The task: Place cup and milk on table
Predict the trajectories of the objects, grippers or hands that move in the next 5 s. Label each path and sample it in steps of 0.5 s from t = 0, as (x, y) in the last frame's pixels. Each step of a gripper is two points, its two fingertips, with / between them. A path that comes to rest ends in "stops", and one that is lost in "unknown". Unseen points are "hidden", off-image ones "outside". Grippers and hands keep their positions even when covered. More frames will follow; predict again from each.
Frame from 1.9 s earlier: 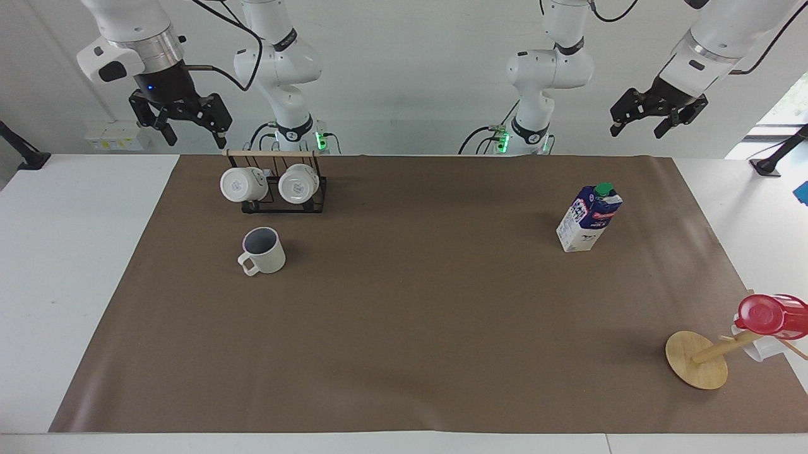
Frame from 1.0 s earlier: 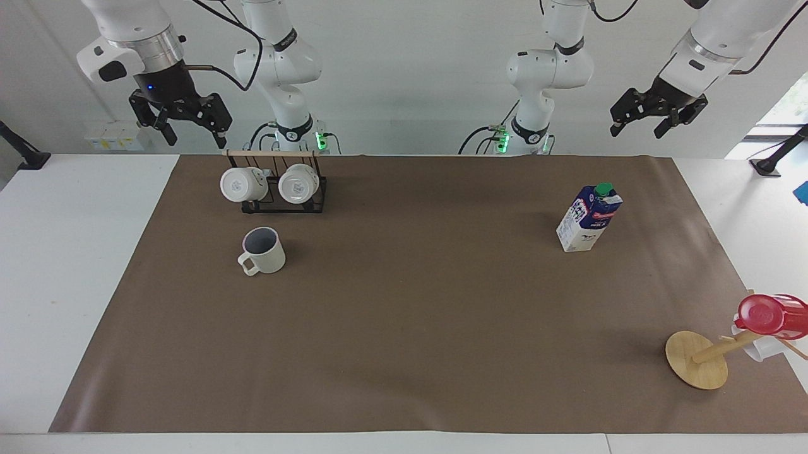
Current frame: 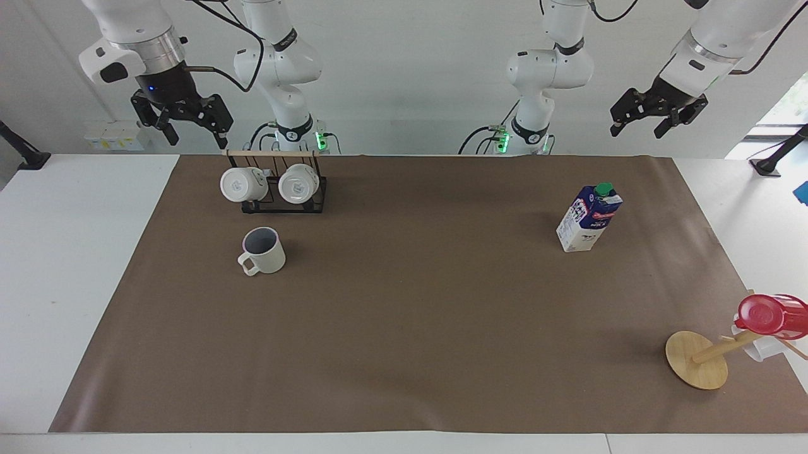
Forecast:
white mug with dark interior: (263, 251) (263, 251) (263, 251) (263, 251) (263, 251) (263, 251) (263, 258) (263, 264) (285, 258) (339, 243) (380, 236)
left gripper: (173, 144)/(223, 148) (175, 145)/(226, 149) (219, 197)/(266, 195) (247, 236)/(292, 236) (253, 244)/(297, 245) (259, 248)/(292, 252) (265, 253)/(284, 258) (267, 255)/(278, 262) (291, 250)/(300, 257) (346, 236)/(354, 243) (389, 229)/(395, 237)
right gripper: (614, 135)/(658, 136) (614, 135)/(658, 136) (614, 135)/(658, 136) (614, 135)/(658, 136) (614, 135)/(658, 136) (616, 137)/(660, 138) (617, 137)/(662, 139) (617, 137)/(662, 139) (620, 141)/(665, 142) (623, 146)/(669, 147) (619, 152)/(664, 154)

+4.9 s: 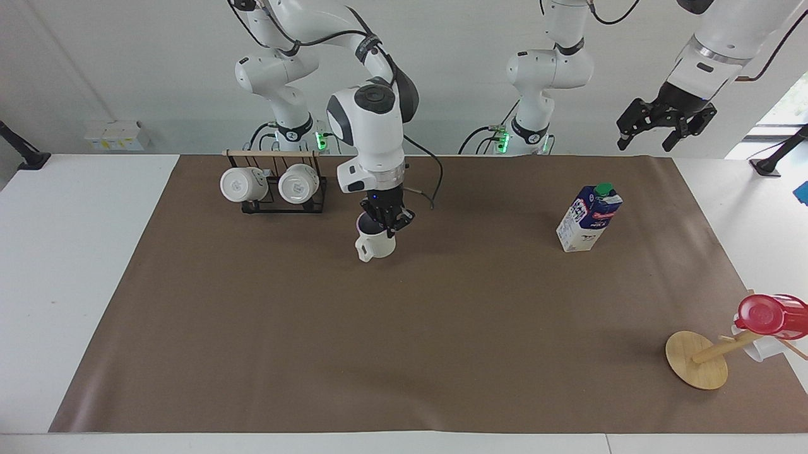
white mug with dark interior: (375, 236) (401, 235) stops
blue and white milk carton: (588, 218) (588, 218) (588, 218) (588, 218) (588, 218) (588, 218) (588, 218) (588, 218) (587, 217) (536, 213) (489, 218)
left gripper: (384, 230)/(390, 237) (412, 228)/(418, 236) (410, 232)/(417, 240) (407, 234)/(423, 243) (394, 230)/(421, 240) (348, 208)/(389, 217) (280, 199)/(325, 203) (254, 186)/(299, 192) (226, 175)/(271, 181) (186, 169)/(231, 173) (165, 145)/(214, 148)
right gripper: (621, 149)/(667, 150) (608, 168)/(651, 169) (605, 177)/(647, 178) (596, 185)/(634, 188) (587, 194)/(624, 197) (585, 205)/(619, 204) (587, 207)/(615, 203) (589, 208)/(614, 202) (590, 207)/(614, 202) (537, 200)/(559, 194) (488, 204)/(510, 198)

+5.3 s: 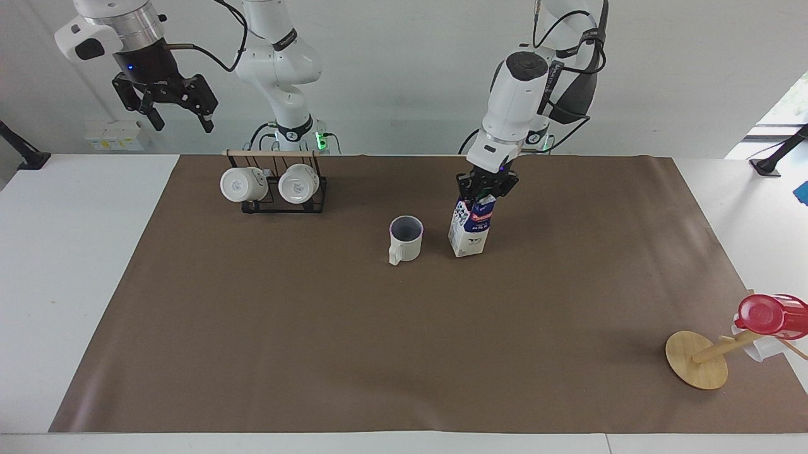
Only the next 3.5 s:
right gripper: (468, 208)/(490, 202) (459, 211)/(482, 204) (456, 210)/(488, 205) (475, 178)/(516, 174) (541, 169)/(585, 168) (588, 154)/(634, 154) (609, 147)/(655, 146) (614, 144)/(659, 143)

